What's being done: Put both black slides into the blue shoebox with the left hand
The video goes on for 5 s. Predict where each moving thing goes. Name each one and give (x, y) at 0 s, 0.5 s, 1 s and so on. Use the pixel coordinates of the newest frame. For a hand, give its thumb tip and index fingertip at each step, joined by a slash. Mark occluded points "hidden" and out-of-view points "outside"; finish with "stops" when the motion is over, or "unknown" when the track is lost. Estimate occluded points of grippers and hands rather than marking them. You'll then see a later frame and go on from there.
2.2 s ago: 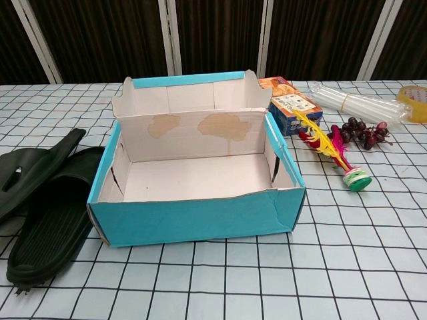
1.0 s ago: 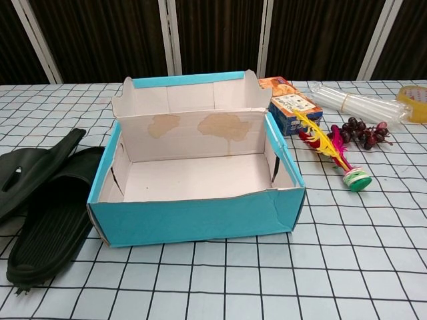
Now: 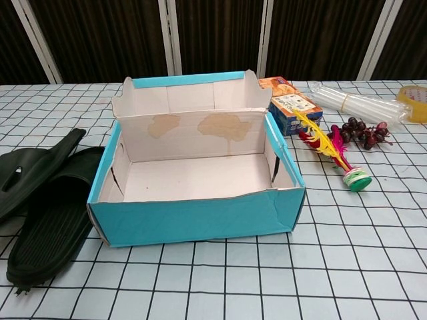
black slide sandal: (23, 180) (23, 180) (23, 180) (24, 179) (25, 177) (17, 173) (5, 126) (0, 17) (10, 0) (100, 17) (180, 60)
five-fingered robot hand: outside outside (0, 177)/(0, 149) (0, 181)/(1, 154) (0, 185)/(5, 155) (0, 184)/(8, 146) (0, 180)/(3, 140) outside outside (70, 17)/(113, 39) (160, 77)/(195, 98)

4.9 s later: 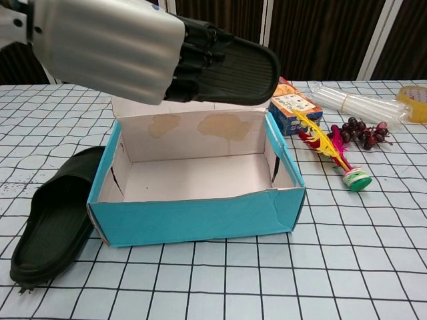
black slide sandal: (180, 57) (181, 75) (167, 93) (175, 120) (175, 133) (183, 138) (194, 147) (195, 152) stops
five-fingered robot hand: (160, 73)/(195, 93) (160, 93)/(193, 117) (147, 110)/(179, 132) (152, 137)/(185, 161) (157, 147)/(189, 169) (164, 152)/(199, 173) (171, 162)/(207, 183) (172, 167)/(209, 188) (165, 158)/(213, 171) (120, 129)/(171, 114) (54, 91)/(98, 36)

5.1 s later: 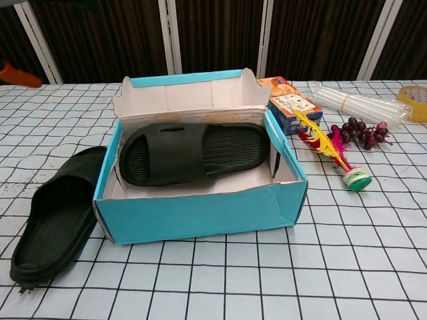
black slide sandal: (61, 213) (61, 213) (61, 213) (61, 213) (61, 213) (61, 213) (62, 213) (63, 213) (65, 213) (60, 214) (42, 198)
five-fingered robot hand: (41, 83)/(83, 20) (0, 159)/(19, 129) (28, 160)/(43, 132) (42, 172)/(57, 141) (52, 183)/(71, 149) (58, 186)/(83, 150) (62, 187)/(86, 152) (61, 189)/(87, 152) (59, 191)/(87, 151) (63, 192)/(87, 152) (52, 174)/(73, 136)

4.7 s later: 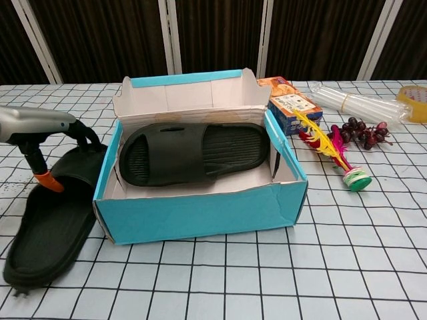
black slide sandal: (193, 153) (193, 153) (193, 153) (193, 153) (193, 153) (193, 153) (193, 153) (191, 154) (193, 154) (183, 157) (179, 159)
black slide sandal: (57, 214) (32, 187) (16, 72) (48, 10) (169, 63) (202, 111) (204, 141) (197, 162) (197, 171) (189, 181) (187, 186)
blue shoebox: (198, 163) (198, 163) (198, 163) (198, 163) (198, 163) (198, 163) (198, 163) (195, 165) (196, 165) (187, 169) (184, 171)
five-fingered robot hand: (63, 190)/(85, 151) (45, 163)/(65, 127) outside outside (187, 75)/(275, 48) (198, 114)/(280, 93) (201, 146)/(280, 132) (196, 167)/(271, 153) (199, 183)/(274, 169) (199, 195)/(266, 177) (201, 201)/(266, 183)

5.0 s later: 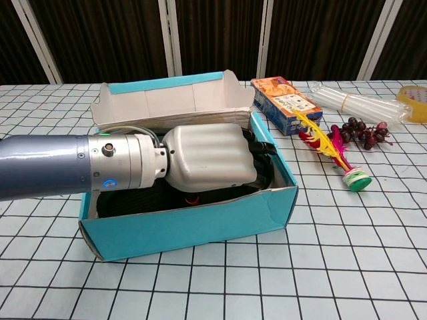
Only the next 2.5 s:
black slide sandal: (187, 186) (182, 186) (177, 183) stops
five-fingered robot hand: (201, 201)/(266, 183) (199, 199)/(260, 180) (191, 193)/(255, 173) (177, 182)/(258, 165) (159, 177)/(252, 160) outside

